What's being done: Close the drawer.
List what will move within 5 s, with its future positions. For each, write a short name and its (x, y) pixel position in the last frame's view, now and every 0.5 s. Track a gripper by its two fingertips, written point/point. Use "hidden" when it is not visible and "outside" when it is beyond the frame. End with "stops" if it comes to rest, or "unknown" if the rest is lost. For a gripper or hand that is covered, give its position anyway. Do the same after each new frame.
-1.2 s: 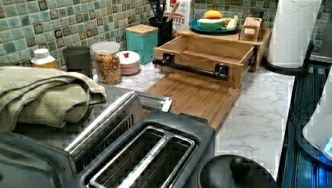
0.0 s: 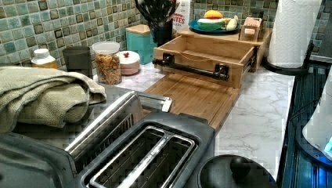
wooden drawer with black handle: (204, 60) (204, 60) (204, 60) (204, 60) (205, 59) (209, 56) (216, 51) (218, 49) stops
black robot gripper: (155, 42)/(159, 42) (172, 66)/(175, 65) (179, 77)/(183, 76) (174, 70)/(178, 69) (171, 64)/(175, 64) (177, 60)/(180, 60) (187, 53)/(191, 53) (192, 51)/(196, 51) (196, 49)/(199, 49) stops

